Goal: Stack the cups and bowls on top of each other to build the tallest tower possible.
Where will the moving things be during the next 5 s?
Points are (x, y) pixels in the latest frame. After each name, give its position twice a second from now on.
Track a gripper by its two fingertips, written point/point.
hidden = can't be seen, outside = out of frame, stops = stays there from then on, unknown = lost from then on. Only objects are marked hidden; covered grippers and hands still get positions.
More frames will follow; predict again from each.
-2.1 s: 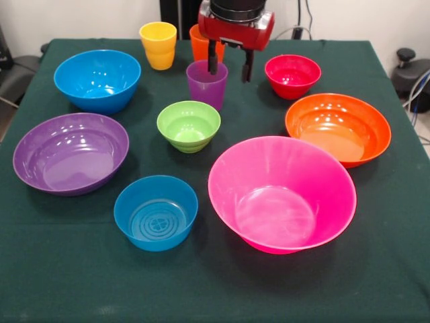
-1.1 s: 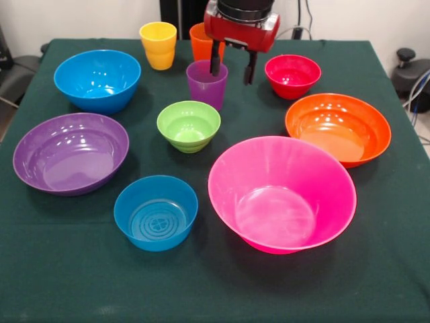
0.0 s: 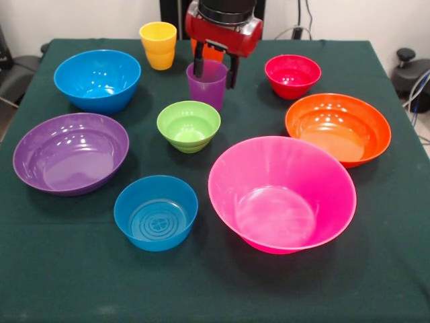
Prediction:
robot gripper: (198, 76)/(230, 87) (190, 74)/(220, 87) (189, 75)/(212, 92) (196, 81)/(215, 99) (211, 77)/(225, 97) (210, 65)/(222, 84) (197, 66)/(206, 84) (195, 75)/(205, 93) (206, 79)/(217, 97) (215, 83)/(222, 95) (219, 84)/(222, 91)

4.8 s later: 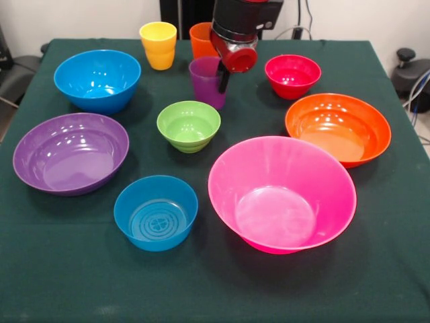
purple cup: (209, 83) (215, 81) (218, 74) (221, 61) (219, 52) (200, 61) (191, 71) (186, 87) (184, 97) stops
robot gripper: (218, 85)/(222, 92) (220, 83)/(223, 90) (222, 77)/(225, 84) (225, 63)/(228, 70) (223, 54)/(226, 61) (203, 62)/(206, 69) (193, 72)/(196, 79) (189, 90)/(192, 97) (187, 102)/(190, 109) (186, 106)/(189, 113) (186, 106)/(189, 113)

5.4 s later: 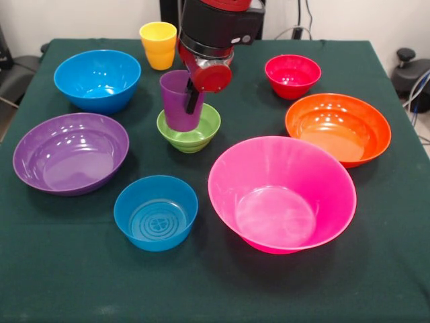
purple cup: (183, 100) (190, 116) stops
robot gripper: (186, 106)/(189, 113) (185, 99)/(195, 121) (195, 99)/(206, 121) (192, 89)/(205, 109) (178, 75)/(193, 94) (193, 75)/(218, 91) (241, 89)/(275, 99) (258, 99)/(295, 107) (236, 89)/(270, 100) (218, 81)/(248, 95) (214, 78)/(238, 96)

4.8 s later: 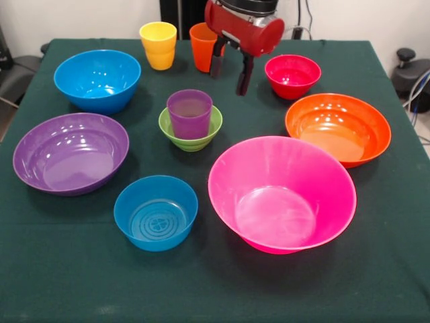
robot gripper: (214, 77)/(241, 94) (214, 79)/(234, 98) (218, 89)/(238, 109) (224, 93)/(245, 114) (221, 94)/(243, 114) (227, 101)/(250, 123) (233, 117)/(258, 140) (239, 131)/(264, 155) (239, 137)/(263, 161) (237, 141)/(260, 165) (229, 147)/(251, 171)

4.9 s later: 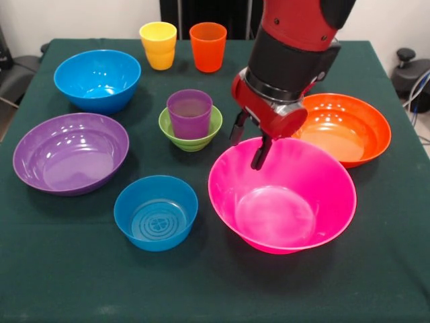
large pink bowl: (282, 194) (275, 186) (272, 184) (280, 191) stops
robot gripper: (233, 144)/(255, 168) (220, 154)/(240, 178) (218, 158)/(237, 182) (227, 150)/(248, 174) (233, 133)/(255, 158) (233, 124)/(255, 150) (231, 120)/(253, 145) (229, 117)/(251, 142) (226, 112)/(246, 137) (224, 107)/(243, 131) (232, 94)/(249, 118)

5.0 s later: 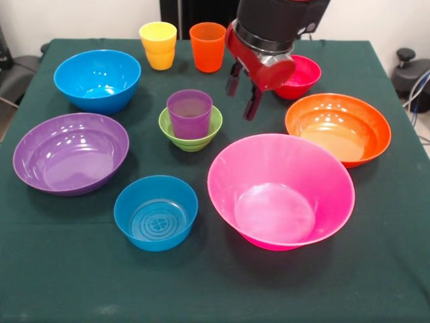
robot gripper: (230, 95)/(248, 119) (247, 85)/(263, 108) (251, 75)/(259, 97) (251, 67)/(251, 85) (275, 64)/(268, 82) (296, 62)/(284, 79) (289, 64)/(275, 81) (264, 75)/(248, 90) (247, 83)/(229, 96) (267, 75)/(252, 89) (291, 70)/(279, 85)

